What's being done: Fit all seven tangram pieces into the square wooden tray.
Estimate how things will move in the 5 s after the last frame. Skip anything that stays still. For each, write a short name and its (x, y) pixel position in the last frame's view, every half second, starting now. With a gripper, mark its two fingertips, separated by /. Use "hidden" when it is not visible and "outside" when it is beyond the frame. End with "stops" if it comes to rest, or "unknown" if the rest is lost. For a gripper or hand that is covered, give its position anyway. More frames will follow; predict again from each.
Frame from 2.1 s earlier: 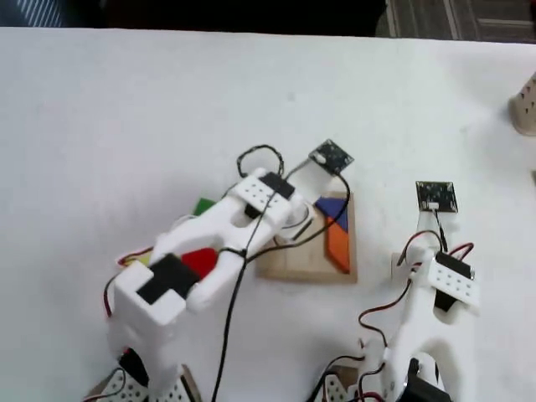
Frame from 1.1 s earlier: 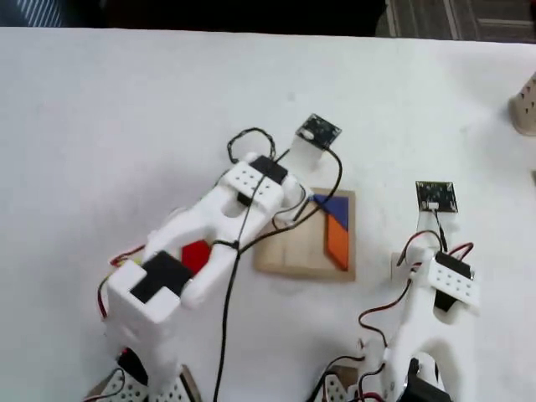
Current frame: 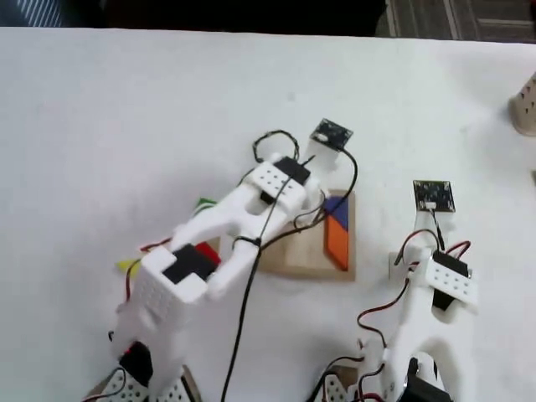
small brown triangle: (210, 238) hidden (210, 238) (210, 238) (210, 238) hidden hidden hidden (219, 230) (219, 230) (226, 233)
left gripper: (296, 203)/(304, 208) (245, 185)/(255, 190) (196, 191)/(214, 196) (187, 205)/(209, 210) (194, 227)/(221, 233) (205, 234)/(235, 241) (201, 226)/(233, 230) (200, 224)/(244, 225) (197, 224)/(239, 222) (200, 223)/(238, 223) (209, 221)/(246, 230)

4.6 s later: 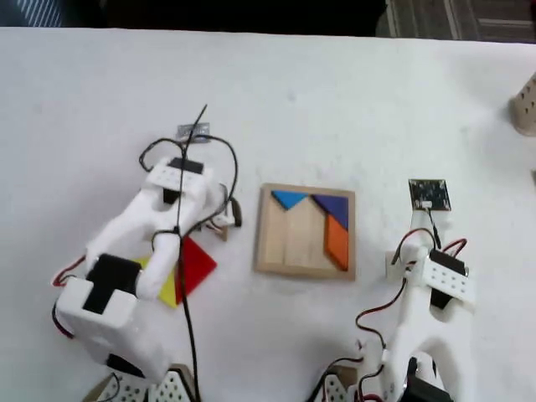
small brown triangle: (219, 230) (227, 233) (230, 234) (230, 234) (230, 234) (230, 234) (231, 234) hidden hidden hidden hidden
left gripper: (201, 223)/(239, 224) (211, 220)/(248, 232) (216, 221)/(254, 228) (217, 224)/(251, 228) (219, 227)/(247, 229) (220, 228)/(244, 230) (223, 225)/(244, 228) (224, 218)/(245, 222) (225, 211)/(246, 215) (273, 233)/(290, 246) (283, 253)/(298, 268)

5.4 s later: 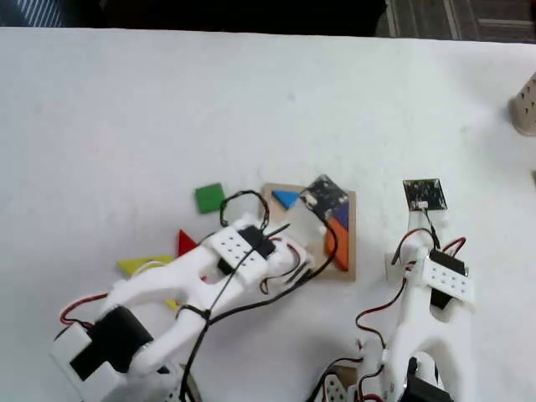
left gripper: (284, 252)/(300, 265) (284, 249)/(299, 261) (284, 244)/(299, 255) (283, 238)/(299, 250) (283, 233)/(300, 244) (288, 234)/(303, 244) (295, 236)/(307, 244) (301, 238)/(311, 245) (282, 239)/(292, 244) (292, 243)/(301, 248) (291, 222)/(299, 228)

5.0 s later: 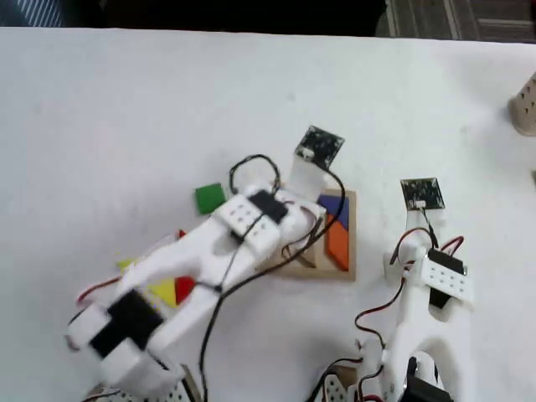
small brown triangle: (307, 256) hidden hidden hidden hidden (321, 230) stops
green square: (210, 199) (210, 199) (210, 199) (210, 199) (210, 199) (210, 199) (210, 199) (210, 199) (213, 196) (210, 197) (214, 183)
left gripper: (291, 222)/(299, 228) (293, 262)/(301, 268) (308, 244)/(315, 250) (307, 237)/(314, 243) (276, 224)/(285, 229) (204, 195)/(217, 197) (187, 192)/(206, 192) (187, 199)/(225, 191) (194, 202)/(229, 194) (196, 201)/(225, 194) (195, 188)/(214, 185)

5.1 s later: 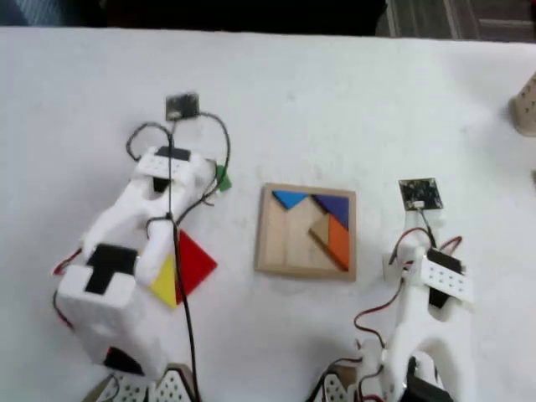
green square: (215, 180) (215, 180) (215, 180) (215, 180) (215, 180) (211, 180) (195, 177) (198, 183) (234, 192) (260, 198) hidden
left gripper: (194, 185)/(212, 183) (191, 178)/(222, 172) (191, 174)/(241, 163) (194, 179)/(247, 166) (196, 183)/(243, 169) (195, 182)/(229, 175) (181, 177)/(211, 174) (184, 179)/(214, 185) (221, 185)/(249, 198) (262, 196)/(286, 214) (287, 211)/(309, 230)

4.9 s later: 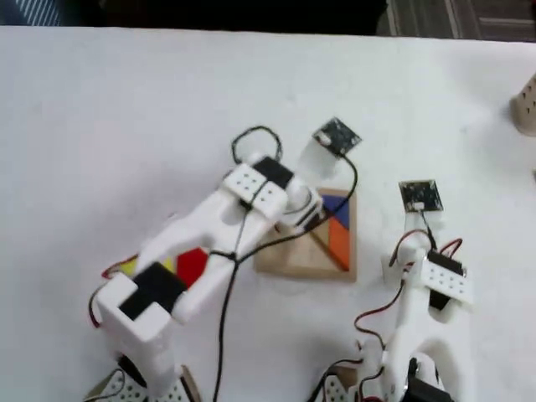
green square: hidden hidden hidden (299, 222) (299, 224) hidden hidden hidden hidden hidden (311, 208)
left gripper: (287, 210)/(309, 229) (288, 212)/(310, 232) (288, 213)/(310, 233) (287, 210)/(305, 228) (288, 209)/(300, 222) (293, 209)/(304, 219) (298, 209)/(307, 216) (301, 214)/(309, 220) (302, 224)/(310, 230) (304, 234)/(312, 240) (317, 245)/(323, 251)

